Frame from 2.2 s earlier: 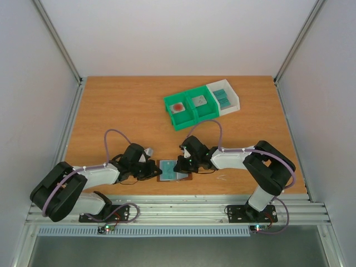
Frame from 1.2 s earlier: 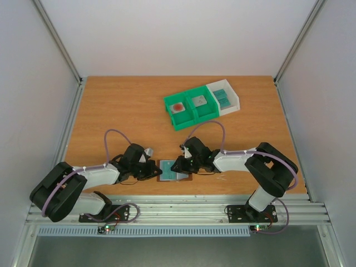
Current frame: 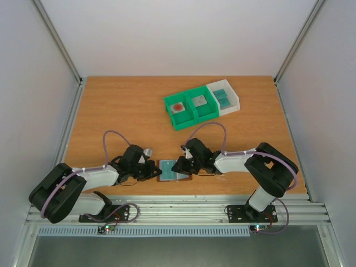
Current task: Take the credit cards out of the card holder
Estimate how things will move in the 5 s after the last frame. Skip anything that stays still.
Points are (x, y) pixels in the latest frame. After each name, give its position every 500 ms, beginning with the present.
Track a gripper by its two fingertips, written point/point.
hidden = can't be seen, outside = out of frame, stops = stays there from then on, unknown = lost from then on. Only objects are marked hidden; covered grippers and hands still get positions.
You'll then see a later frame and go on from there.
teal credit card: (168, 170) (170, 170) (170, 170) (170, 170) (173, 168) (174, 166) (174, 168) (172, 172) (172, 172) (172, 169) (169, 158)
robot's left gripper: (161, 172)/(161, 172) (159, 172)/(160, 172) (158, 172)/(158, 172) (157, 172)/(158, 172) (156, 173)/(157, 173) (153, 173)/(157, 172) (154, 163)/(163, 163) (158, 166)/(164, 168) (162, 170)/(164, 170) (164, 168)/(164, 168) (161, 155)/(161, 155)
robot's right gripper: (172, 170)/(174, 170) (174, 170)/(174, 170) (174, 168)/(175, 168) (174, 169)/(174, 169) (177, 167)/(177, 167) (180, 164)/(180, 164) (178, 166)/(178, 166) (177, 169)/(177, 169) (177, 170)/(177, 170) (176, 168)/(177, 164) (172, 155)/(173, 151)

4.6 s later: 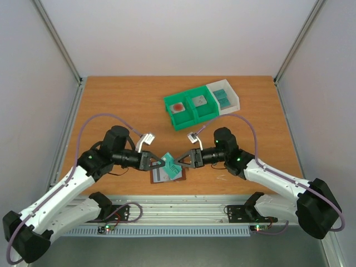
teal credit card: (171, 165) (168, 155) (166, 151) (167, 151) (168, 155) (168, 157) (168, 158) (164, 148) (160, 140) stops
robot's left gripper: (163, 164)/(163, 164) (160, 155)/(160, 155) (158, 149)/(158, 149) (156, 155)/(160, 153) (158, 158)/(163, 157) (165, 157)/(166, 156) (165, 157)/(165, 157) (160, 144)/(160, 144) (155, 138)/(155, 138) stops
robot's right gripper: (176, 165)/(176, 160) (170, 152)/(171, 150) (169, 151)/(169, 151) (171, 152)/(171, 152) (173, 158)/(173, 158) (173, 162)/(173, 162) (174, 162)/(173, 161) (173, 152)/(172, 151) (168, 149)/(170, 146) (161, 150)/(165, 148) (162, 144)/(163, 144)

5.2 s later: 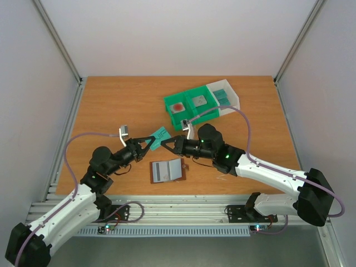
teal credit card: (158, 139) (157, 137) (166, 127) (184, 110) (211, 95) (223, 92) (225, 90) (222, 94) stops
robot's left gripper: (153, 138)/(153, 138) (153, 136)/(153, 136) (153, 143)/(153, 136) (145, 147)/(154, 140) (141, 150)/(155, 146) (140, 152)/(155, 148) (140, 152)/(155, 148) (141, 151)/(156, 147) (142, 151)/(158, 147) (144, 148)/(159, 144) (145, 147)/(160, 143)
robot's right gripper: (162, 143)/(162, 143) (161, 141)/(161, 141) (164, 137)/(164, 137) (186, 111)/(186, 111) (212, 97)/(212, 97) (224, 91)/(224, 91) (224, 87)/(224, 87) (220, 93)/(220, 93) stops

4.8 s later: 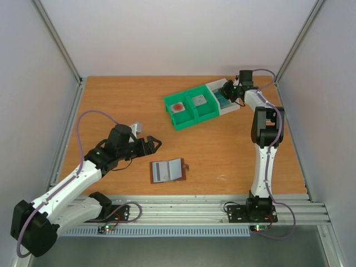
robot's left gripper: (145, 147)/(160, 144) (145, 148)/(160, 143) (145, 148)/(160, 144) (143, 150)/(159, 146) (142, 153)/(157, 150) (146, 167)/(158, 163) (150, 169)/(160, 164) (152, 170)/(162, 165) stops
robot's right gripper: (219, 90)/(220, 90) (220, 91)/(222, 92) (220, 93)/(222, 94) (213, 97)/(218, 99) (202, 114)/(211, 113) (188, 147)/(193, 145) (170, 162)/(174, 161) (171, 168)/(174, 167) (171, 170)/(174, 169) (170, 170)/(173, 170) (166, 170)/(168, 170)

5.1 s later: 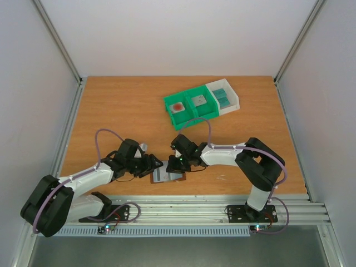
robot's left gripper: (153, 170)/(162, 164) (154, 169)/(162, 164) (155, 167)/(164, 162) (155, 168)/(164, 163) (156, 169)/(164, 164) (156, 169)/(164, 163) (159, 168)/(166, 162) (162, 167)/(167, 162) (164, 168)/(167, 165) (169, 168)/(172, 165) (169, 168)/(172, 165)
robot's right gripper: (166, 172)/(168, 171) (168, 171)/(168, 171) (168, 171)/(168, 171) (168, 171)/(168, 171) (168, 171)/(168, 171) (168, 171)/(168, 171) (168, 171)/(168, 171) (167, 171)/(168, 171) (171, 169)/(173, 169) (180, 165)/(182, 164) (181, 164)/(183, 164)

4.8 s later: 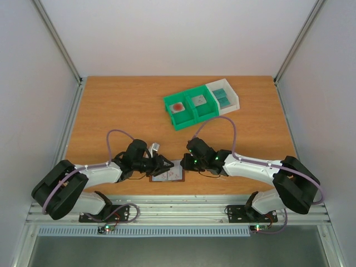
white patterned credit card: (175, 170) (175, 170) (175, 170) (175, 170) (175, 170) (175, 170) (175, 170) (175, 170) (171, 170) (164, 169) (161, 165)
robot's left gripper: (169, 168)/(173, 165) (166, 169)/(170, 166) (165, 168)/(169, 166) (165, 170)/(169, 167) (165, 169)/(169, 167) (167, 169)/(170, 167) (169, 168)/(169, 168) (169, 167)/(169, 167) (166, 167)/(166, 167) (159, 166)/(159, 166) (156, 162)/(156, 162)
robot's right gripper: (181, 164)/(183, 163) (177, 166)/(179, 165) (174, 167)/(176, 166) (177, 169)/(179, 168) (178, 170)/(179, 170) (178, 170)/(179, 170) (178, 170)/(179, 170) (178, 170)/(179, 170) (178, 170)/(179, 170) (179, 170)/(179, 170) (172, 165)/(177, 163)

